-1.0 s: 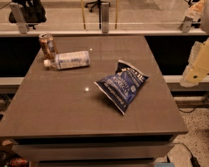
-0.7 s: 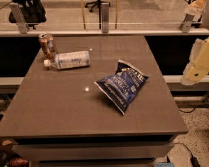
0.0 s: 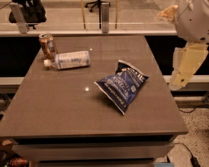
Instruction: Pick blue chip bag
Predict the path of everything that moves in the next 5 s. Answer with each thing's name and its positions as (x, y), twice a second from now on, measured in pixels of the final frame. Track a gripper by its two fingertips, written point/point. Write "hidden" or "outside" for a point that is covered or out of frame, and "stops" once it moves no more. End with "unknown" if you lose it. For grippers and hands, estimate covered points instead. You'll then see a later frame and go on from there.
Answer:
blue chip bag: (123, 85) (123, 85) (123, 85) (123, 85) (123, 85) (125, 85) (127, 84) (127, 83) (129, 74) (129, 56) (128, 44)
robot gripper with yellow fingers: (156, 19)/(172, 89) (135, 33)/(161, 96) (119, 50)/(151, 102) (113, 60)/(145, 103) (112, 71)/(140, 103) (118, 75)/(137, 99) (123, 80)/(134, 95) (126, 83)/(133, 93) (129, 74)/(136, 83) (130, 57)/(137, 66) (130, 45)/(137, 54)

